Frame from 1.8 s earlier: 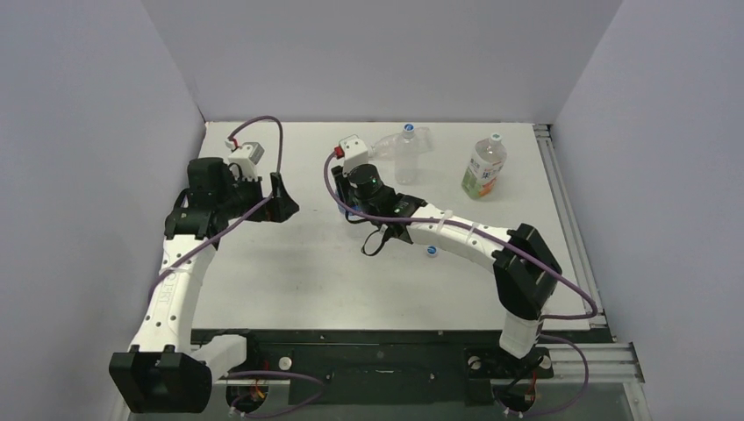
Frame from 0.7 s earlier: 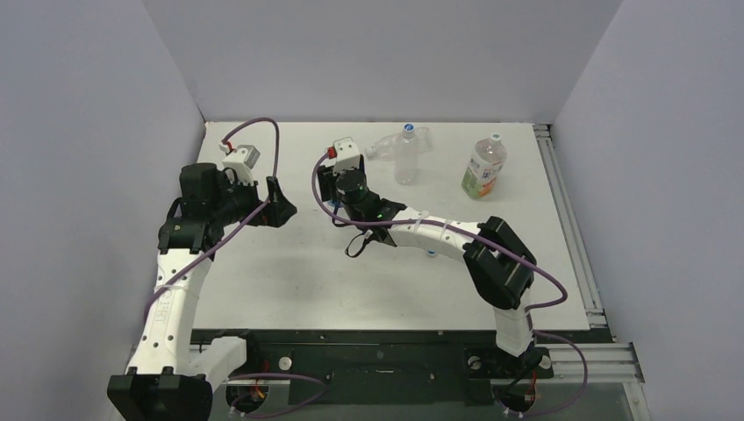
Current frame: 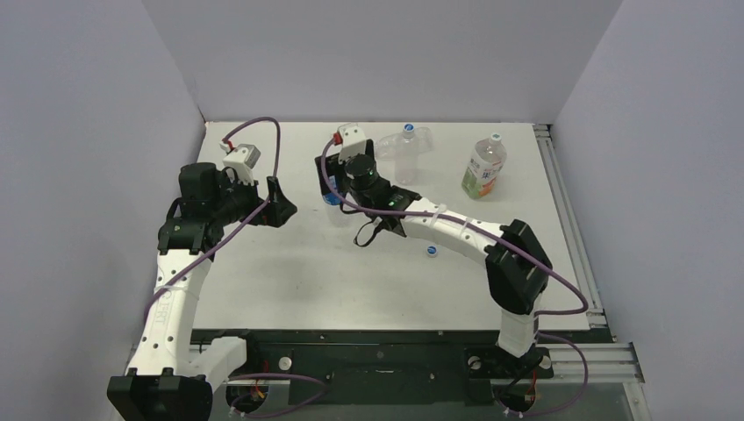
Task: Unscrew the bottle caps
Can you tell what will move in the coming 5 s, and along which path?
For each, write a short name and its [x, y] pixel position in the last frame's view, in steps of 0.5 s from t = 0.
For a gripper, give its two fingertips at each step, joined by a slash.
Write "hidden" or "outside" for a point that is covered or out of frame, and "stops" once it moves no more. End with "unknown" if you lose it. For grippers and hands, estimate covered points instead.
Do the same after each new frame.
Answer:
clear plastic bottle: [406, 157] [406, 157] [406, 157] [406, 157] [406, 157] [404, 160] [401, 170] [379, 219] [351, 236] [338, 236] [336, 230]
blue and white bottle cap: [409, 128] hidden [409, 128] hidden hidden hidden [421, 148] [409, 194] [380, 212] [364, 209] [363, 199]
robot's left gripper: [264, 202]/[295, 208] [265, 200]/[296, 206] [268, 199]/[298, 205] [268, 199]/[298, 206] [267, 198]/[297, 206] [267, 199]/[297, 208] [282, 195]/[306, 223] [328, 209]/[335, 255] [328, 217]/[337, 262] [328, 223]/[336, 265] [329, 228]/[335, 253]
robot's right gripper: [322, 171]/[352, 159] [378, 114]/[415, 111] [398, 128]/[430, 126] [397, 129]/[421, 127] [397, 129]/[419, 127] [403, 135]/[414, 134] [405, 147]/[418, 145] [404, 204]/[415, 196] [361, 225]/[370, 215] [345, 219]/[355, 210] [350, 203]/[359, 195]

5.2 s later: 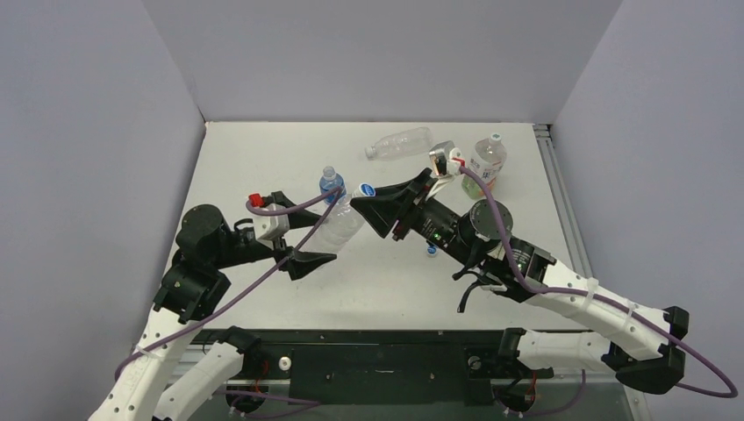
clear plastic bottle: [338, 226] [333, 219] [332, 209] [330, 200] [329, 200] [328, 200] [326, 203] [326, 213] [325, 225] [320, 213] [314, 199]
blue and white bottle cap: [366, 191] [372, 179] [368, 171] [363, 164] hidden hidden hidden hidden [343, 178] [338, 169] [333, 158]
robot's left gripper: [328, 221]/[336, 254] [327, 216]/[337, 252] [328, 218]/[336, 243] [325, 204]/[336, 226] [321, 201]/[333, 223] [321, 203]/[333, 225] [321, 202]/[333, 224] [323, 205]/[335, 227] [332, 225]/[337, 248] [327, 215]/[335, 237] [309, 190]/[324, 209]
robot's right gripper: [353, 199]/[362, 192] [362, 186]/[368, 181] [349, 193]/[357, 187] [365, 154]/[390, 149] [343, 169]/[364, 165] [345, 163]/[358, 161] [342, 163]/[356, 161] [345, 166]/[356, 162] [332, 184]/[336, 172] [340, 175]/[358, 153] [323, 157]/[351, 148]

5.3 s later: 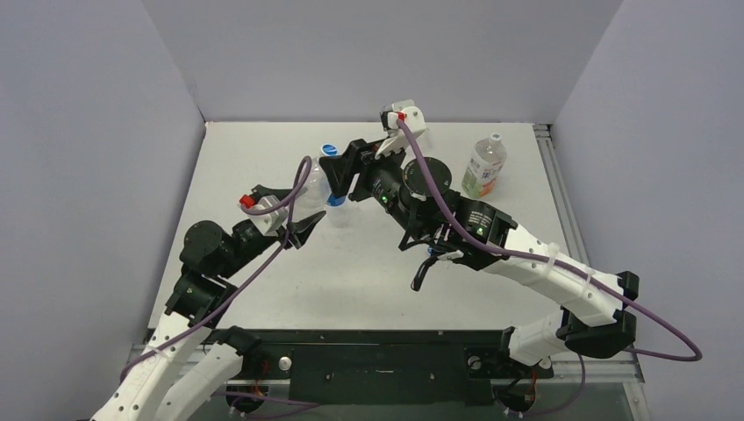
clear plastic bottle: [310, 190] [309, 190] [314, 192] [329, 226] [327, 244] [322, 221] [320, 204] [322, 210] [327, 221] [330, 234] [328, 208]
blue and white bottle cap: [329, 151] [328, 151] [332, 155] [355, 181] [348, 201] [345, 183] hidden hidden [354, 183] [363, 197] [356, 176]
robot's left gripper: [307, 190]/[323, 208] [308, 191]/[323, 209] [312, 197]/[326, 215] [333, 225]/[340, 247] [335, 240]/[336, 265] [328, 217]/[336, 241] [321, 201]/[333, 223] [321, 203]/[333, 224] [328, 222]/[336, 245] [335, 236]/[338, 259] [323, 209]/[333, 230]
robot's right gripper: [323, 157]/[345, 151] [318, 152]/[338, 147] [323, 156]/[335, 152] [345, 187]/[352, 177] [341, 211]/[341, 196] [345, 198]/[362, 165] [329, 163]/[360, 153] [333, 160]/[346, 157] [339, 187]/[346, 176] [343, 210]/[348, 184] [353, 161]/[385, 143]

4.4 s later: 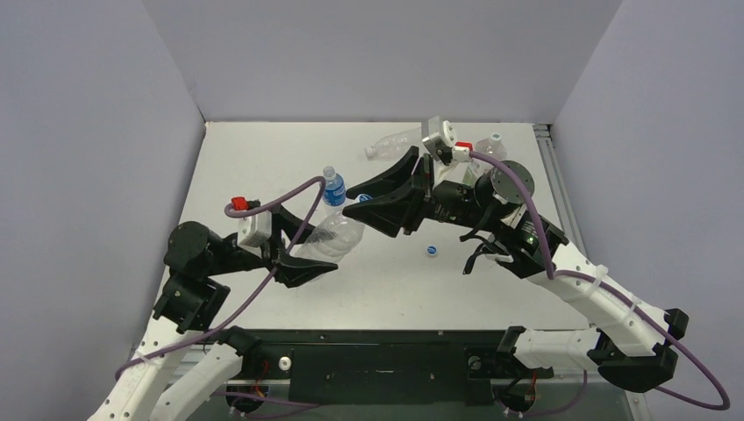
clear plastic bottle: [330, 237] [328, 208] [327, 204] [327, 202] [329, 218] [331, 222] [336, 224] [333, 227] [331, 231] [335, 231] [337, 224]
blue and white bottle cap: [364, 200] [356, 176] hidden hidden hidden hidden hidden hidden hidden [444, 252] [444, 252]
robot's left gripper: [336, 237]/[338, 261] [325, 212]/[334, 233] [321, 206]/[332, 227] [322, 205]/[333, 226] [327, 219]/[335, 241] [331, 227]/[336, 251] [328, 226]/[336, 249] [326, 228]/[334, 251] [325, 232]/[333, 255] [329, 237]/[337, 258] [331, 229]/[339, 250]
robot's right gripper: [344, 208]/[346, 193] [353, 165]/[383, 145] [337, 157]/[363, 148] [338, 156]/[350, 152] [337, 179]/[343, 169] [343, 193]/[345, 180] [410, 131]/[420, 127] [441, 226]/[451, 227] [445, 244]/[454, 246] [442, 231]/[458, 235] [414, 192]/[434, 190]

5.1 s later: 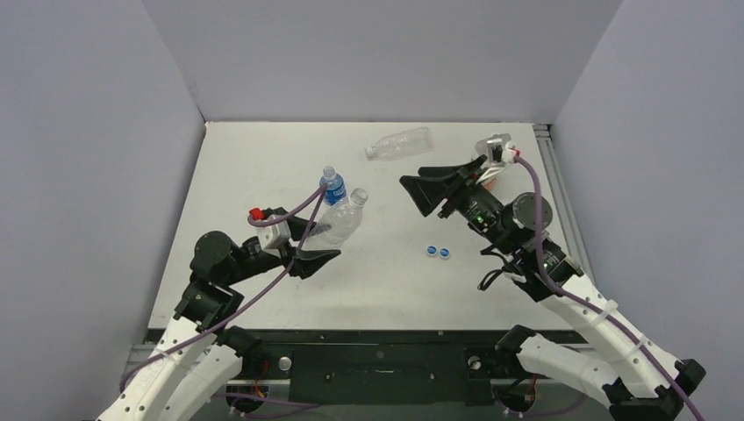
clear plastic bottle: [337, 222] [335, 219] [332, 219] [338, 218] [353, 217] [360, 217] [360, 220] stops
robot's left gripper: [332, 228]/[340, 247] [332, 225]/[341, 245] [330, 226]/[338, 245] [329, 227]/[338, 246] [327, 220]/[342, 249] [310, 213]/[335, 241] [262, 201]/[300, 221] [259, 205]/[298, 226] [267, 208]/[304, 226] [273, 206]/[309, 225] [274, 203]/[310, 222]
robot's right gripper: [402, 178]/[419, 169] [344, 204]/[355, 184] [344, 192]/[362, 176] [342, 190]/[352, 181] [346, 185]/[354, 179] [362, 188]/[372, 183] [353, 195]/[362, 190] [348, 185]/[357, 180] [350, 193]/[359, 189] [351, 193]/[360, 190] [345, 199]/[371, 189]

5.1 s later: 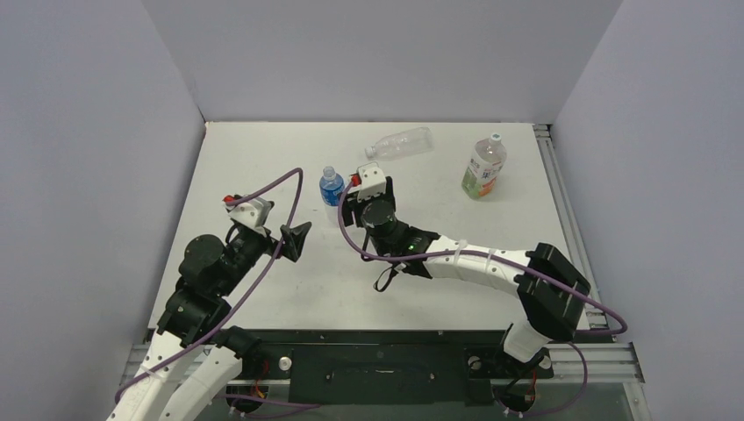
clear bottle with white cap: [400, 144] [400, 144] [400, 144] [400, 144] [399, 144] [398, 142] [397, 147] [393, 157] [386, 165] [373, 162] [372, 162]
robot's left gripper: [274, 203]/[310, 222] [279, 201]/[314, 220] [284, 195]/[319, 213] [280, 192]/[315, 213] [285, 198]/[319, 219] [286, 196]/[320, 217] [289, 196]/[323, 216] [289, 195]/[322, 215] [283, 194]/[318, 215] stops
robot's right gripper: [346, 199]/[371, 189] [349, 194]/[377, 184] [382, 104]/[415, 103] [388, 147]/[413, 143] [400, 123]/[422, 123] [401, 113]/[421, 117] [395, 111]/[411, 117] [393, 138]/[406, 143] [374, 131]/[401, 133] [370, 151]/[397, 154] [376, 148]/[403, 152]

